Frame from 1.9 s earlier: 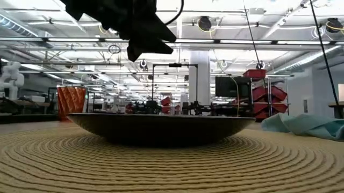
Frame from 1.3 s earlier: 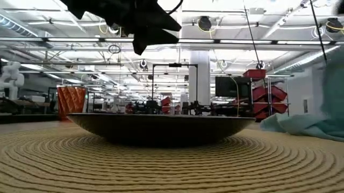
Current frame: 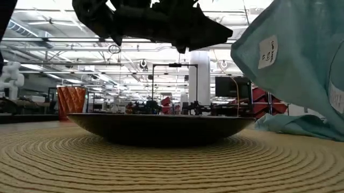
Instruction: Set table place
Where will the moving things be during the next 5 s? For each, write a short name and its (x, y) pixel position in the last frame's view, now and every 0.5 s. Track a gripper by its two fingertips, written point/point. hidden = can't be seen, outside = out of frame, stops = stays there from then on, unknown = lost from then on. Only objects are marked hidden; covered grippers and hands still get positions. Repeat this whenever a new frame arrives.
teal cloth napkin: (303, 67) (303, 67) (303, 67) (300, 68) (293, 71) (286, 73) (271, 80) (245, 94) (242, 96) (241, 97) (241, 91)
left gripper: (233, 33)/(226, 40) (238, 35)/(232, 42) (246, 41)/(242, 44) (240, 38)/(239, 41) (227, 24)/(226, 27) (214, 10)/(213, 13) (195, 5)/(194, 7) (167, 10)/(166, 14) (163, 13)/(162, 16) (163, 15)/(161, 18) (157, 14)/(155, 17)
right gripper: outside outside outside outside outside outside (269, 26)/(279, 24) (245, 20)/(269, 10) (271, 68)/(293, 62) (280, 100)/(295, 99) (277, 81)/(281, 82)

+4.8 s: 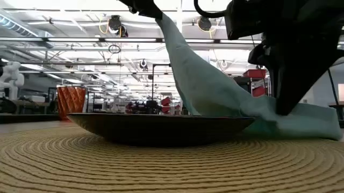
teal cloth napkin: (241, 98) (242, 80) (231, 75) (230, 83) (221, 94) (211, 105) (200, 105) (196, 105) stops
left gripper: (162, 16)/(161, 19) (149, 12)/(147, 15) (144, 9)/(142, 11) (130, 7)/(128, 10) (129, 29)/(127, 31) (132, 56)/(130, 58) (134, 54)/(132, 57) stops
right gripper: (279, 114)/(285, 115) (273, 32)/(276, 33) (256, 30)/(258, 30) (262, 17)/(265, 17) (261, 43)/(264, 43) (257, 80)/(260, 80) (244, 68)/(249, 69) (247, 79)/(251, 82) (258, 107)/(263, 110) (265, 119)/(271, 121) (268, 120)/(273, 122)

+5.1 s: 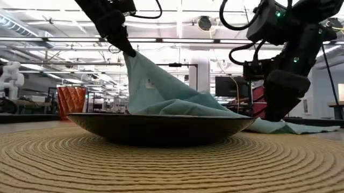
teal cloth napkin: (196, 105) (197, 105) (209, 89) (196, 72) (183, 55) (177, 54) (176, 63) (172, 67) (171, 66) (178, 55) (177, 55)
left gripper: (136, 54)/(134, 56) (135, 54)/(133, 57) (137, 23)/(134, 26) outside outside outside outside outside outside outside outside
right gripper: (268, 121)/(273, 122) (263, 111)/(267, 112) (245, 33)/(247, 34) outside outside outside outside outside outside outside outside

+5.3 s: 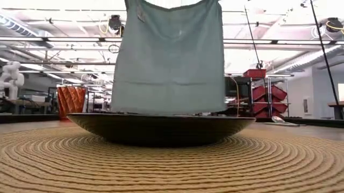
teal cloth napkin: (170, 60) (175, 74) (175, 78) (173, 82) (173, 86) (186, 99) (179, 113) (171, 121) stops
left gripper: outside (123, 9)/(121, 12) (104, 13)/(102, 16) (91, 26)/(88, 29) (80, 28)/(65, 36) (76, 48)/(58, 45) (123, 35)/(96, 41) (205, 30)/(177, 40) (274, 70)/(246, 73) (297, 91)/(265, 94) (306, 109)/(274, 107)
right gripper: outside (234, 4)/(236, 6) (252, 16)/(255, 18) (254, 14)/(257, 16) (266, 21)/(270, 23) (275, 27)/(279, 29) (267, 42)/(274, 40) (248, 61)/(255, 60) (233, 87)/(239, 90) (233, 106)/(241, 108) (234, 112)/(243, 114)

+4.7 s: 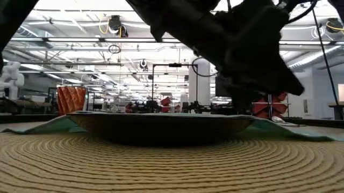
teal cloth napkin: (171, 121) (171, 121) (171, 121) (171, 121) (183, 117) (199, 109) (194, 104) (187, 102) (180, 100) (176, 99) (174, 99)
left gripper: (303, 92)/(270, 95) (308, 120)/(277, 116) (310, 137)/(280, 129) (306, 137)/(286, 133) (301, 117)/(296, 118) (291, 84)/(287, 85) (265, 73)/(261, 74) (245, 66)/(241, 67) (225, 59)/(222, 60) (212, 55)/(209, 56) (210, 55)/(207, 56)
right gripper: (234, 110)/(243, 112) (234, 114)/(244, 116) (234, 115)/(244, 117) (234, 115)/(244, 117) (235, 112)/(244, 114) (236, 106)/(246, 108) (237, 106)/(247, 108) (239, 111)/(250, 113) (241, 116)/(252, 118) (241, 120)/(254, 122) (240, 122)/(254, 124)

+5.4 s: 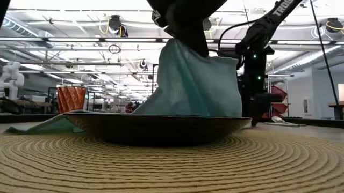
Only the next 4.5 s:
teal cloth napkin: (172, 99) (172, 99) (173, 99) (173, 99) (173, 100) (174, 100) (178, 103) (180, 108) stops
left gripper: (208, 55)/(205, 56) (209, 56)/(205, 57) (209, 56)/(206, 57) (209, 57)/(206, 58) (210, 57)/(207, 58) (211, 57)/(207, 59) (229, 48)/(220, 53) (261, 26)/(246, 38) (275, 39)/(257, 46) (284, 98)/(259, 88)
right gripper: (239, 124)/(254, 125) (237, 122)/(251, 123) (235, 119)/(248, 121) (233, 121)/(244, 123) (230, 122)/(240, 124) stops

